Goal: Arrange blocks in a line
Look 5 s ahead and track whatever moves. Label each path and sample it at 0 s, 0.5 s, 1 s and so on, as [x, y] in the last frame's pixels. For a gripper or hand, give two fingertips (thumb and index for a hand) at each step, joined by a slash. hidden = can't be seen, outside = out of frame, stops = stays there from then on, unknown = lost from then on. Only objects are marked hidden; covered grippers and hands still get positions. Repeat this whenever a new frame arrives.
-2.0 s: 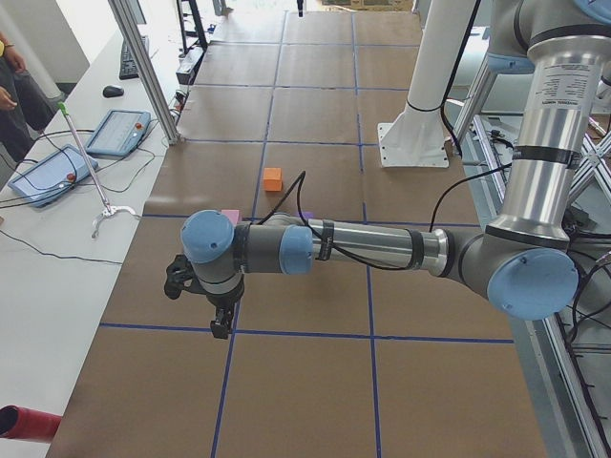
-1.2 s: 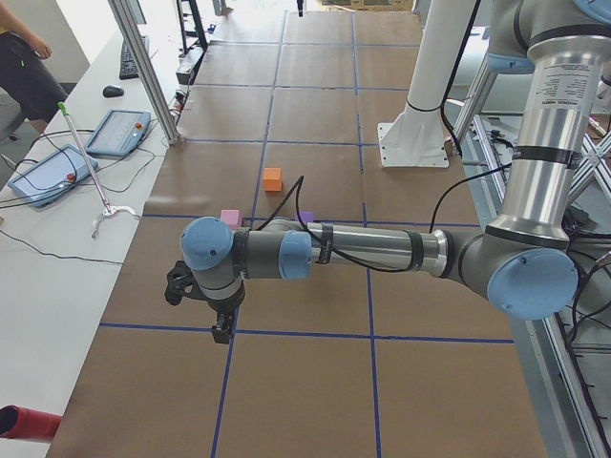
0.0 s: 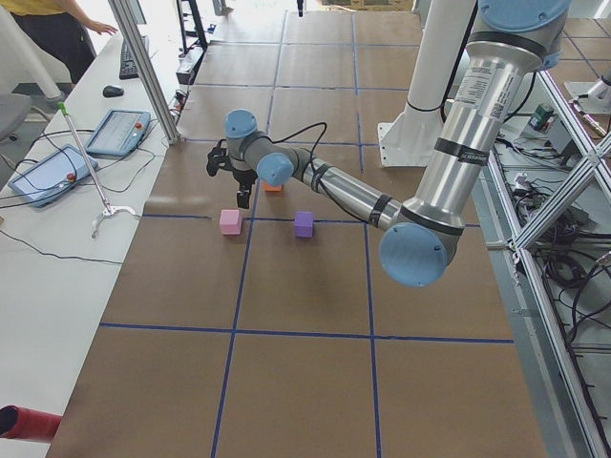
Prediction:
orange block: [273, 179] [273, 179] [273, 179] [273, 179] [273, 179] [273, 179] [273, 179] [272, 178] [270, 171] [267, 179] [264, 212]
human hand on the left: [111, 28]/[116, 32] [111, 28]/[116, 34] [110, 28]/[114, 35] [97, 24]/[100, 31] [84, 20]/[87, 27] [64, 30]/[67, 37] [36, 40]/[40, 47] [13, 48]/[18, 54] [14, 61]/[18, 67] [13, 76]/[14, 81] [8, 95]/[5, 101]
human hand on the right: outside outside outside outside outside [90, 21]/[94, 27] [74, 30]/[78, 36] [56, 44]/[62, 52] [67, 59]/[72, 66] [74, 68]/[78, 75] outside
robot's left gripper: [246, 209]/[252, 186] [262, 182]/[268, 163] [269, 182]/[272, 165] [272, 182]/[273, 165] [276, 187]/[276, 170] [275, 190]/[276, 174] [274, 191]/[275, 175] [271, 188]/[272, 175] [267, 175]/[267, 165] [258, 191]/[260, 181] [261, 219]/[264, 208]

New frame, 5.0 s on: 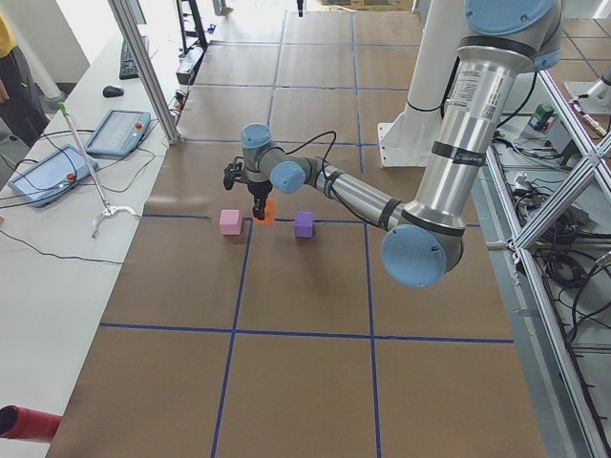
orange block: [264, 212] [262, 215] [260, 219] [261, 222] stops
robot's left gripper: [261, 219]/[264, 208] [260, 224]/[262, 212] [258, 227]/[260, 215] [260, 230]/[261, 218] [260, 231]/[261, 220] [261, 232]/[262, 220] [261, 231]/[262, 219] [262, 232]/[263, 220] [261, 236]/[263, 215] [261, 234]/[264, 213] [260, 225]/[263, 204]

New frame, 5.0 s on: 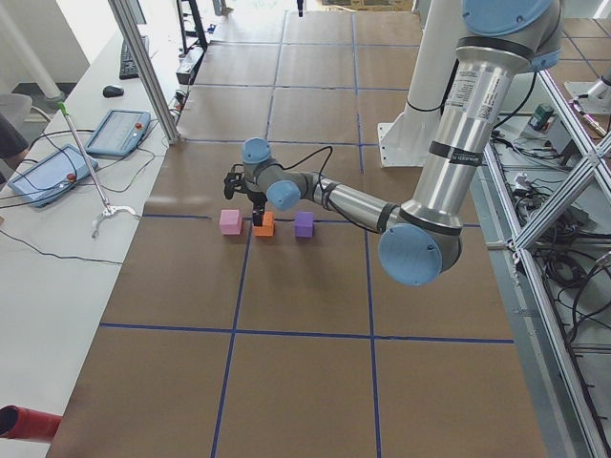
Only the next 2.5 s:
human hand on the left: outside [18, 80]/[16, 89] [43, 79]/[44, 86] [69, 78]/[73, 84] [68, 69]/[69, 75] [66, 59]/[65, 66]
robot's left gripper: [260, 225]/[263, 204] [254, 217]/[257, 194] [229, 262]/[238, 234] [214, 321]/[228, 287] [226, 337]/[238, 301] [234, 337]/[244, 302]

